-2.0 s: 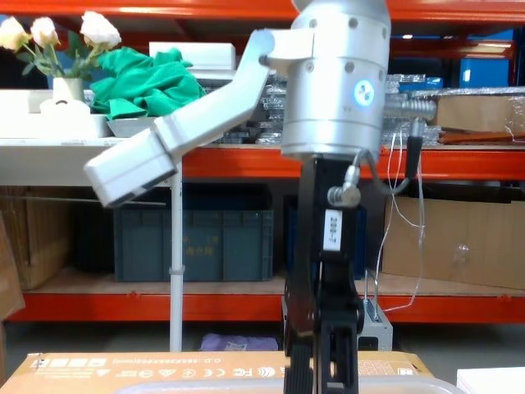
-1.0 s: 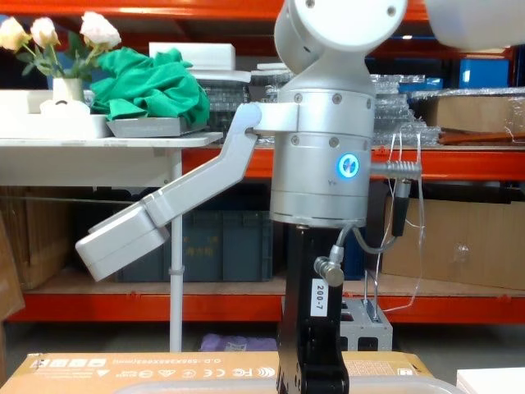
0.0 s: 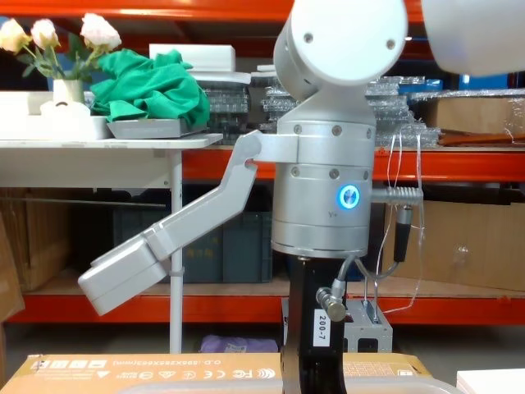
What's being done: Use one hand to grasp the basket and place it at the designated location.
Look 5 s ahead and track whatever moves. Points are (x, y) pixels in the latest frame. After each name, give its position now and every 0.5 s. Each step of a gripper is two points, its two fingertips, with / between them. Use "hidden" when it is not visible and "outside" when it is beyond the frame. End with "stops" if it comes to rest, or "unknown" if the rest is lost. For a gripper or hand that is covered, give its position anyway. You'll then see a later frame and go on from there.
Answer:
clear plastic basket with red-brown handle bar: (290, 387) (290, 387) (290, 387) (289, 382) (287, 378) (284, 372) (286, 363) (294, 348) (295, 338) (312, 325) (342, 320)
black two-finger gripper: (321, 392)/(305, 392) (315, 392)/(310, 392) (312, 392)/(310, 392) (307, 392)/(306, 392) (302, 392)/(301, 392) (297, 392)/(296, 392) (295, 392)/(295, 392) (292, 380)/(293, 377) (290, 352)/(290, 350) (300, 304)/(302, 301) (336, 289)/(339, 288)

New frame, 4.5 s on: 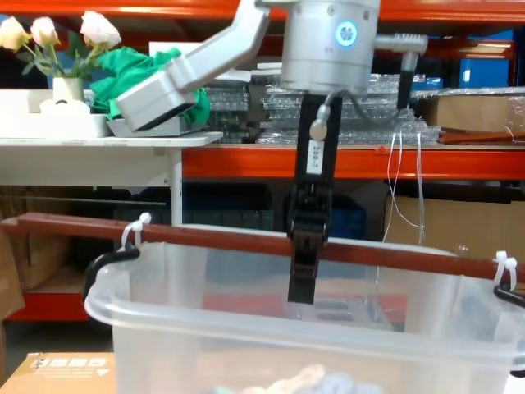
clear plastic basket with red-brown handle bar: (312, 325) (342, 320) (372, 315) (399, 310) (419, 308) (436, 304) (452, 299) (467, 295) (482, 292) (496, 288) (508, 283)
black two-finger gripper: (300, 304)/(302, 301) (336, 289)/(339, 288) (373, 274)/(376, 274) (409, 266)/(413, 267) (446, 264)/(452, 264) (477, 260)/(481, 261) (504, 255)/(506, 256) (523, 251)/(523, 252) outside outside outside

